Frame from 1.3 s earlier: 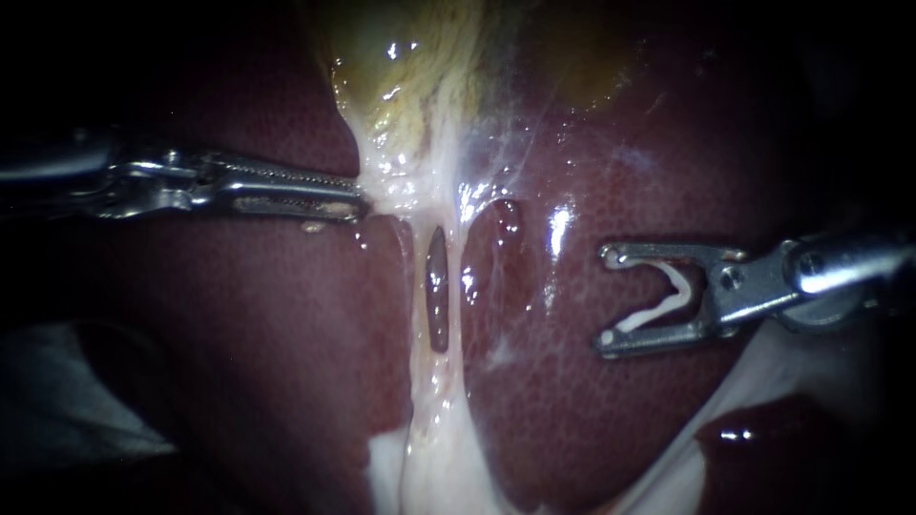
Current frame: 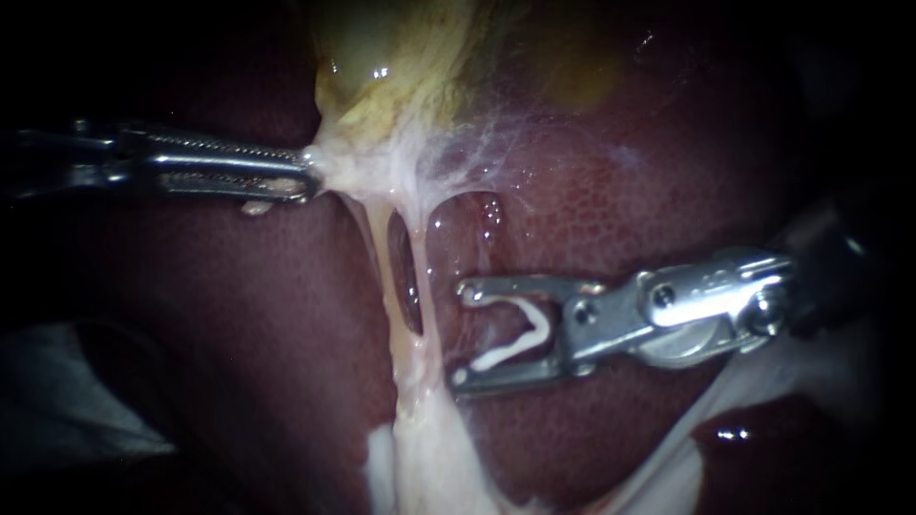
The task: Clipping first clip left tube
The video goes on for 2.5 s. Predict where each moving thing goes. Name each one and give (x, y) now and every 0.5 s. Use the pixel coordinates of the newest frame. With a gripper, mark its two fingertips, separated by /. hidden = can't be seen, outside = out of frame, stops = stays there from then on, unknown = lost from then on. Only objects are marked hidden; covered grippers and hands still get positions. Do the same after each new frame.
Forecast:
white surgical clip: (511, 332) (459, 343) (430, 346) (408, 364) (397, 388) (392, 388)
right gripper: (461, 290)/(454, 383) (417, 305)/(405, 389) (384, 309)/(383, 391) (357, 331)/(365, 410) (343, 372)/(351, 427) (341, 389)/(342, 411)

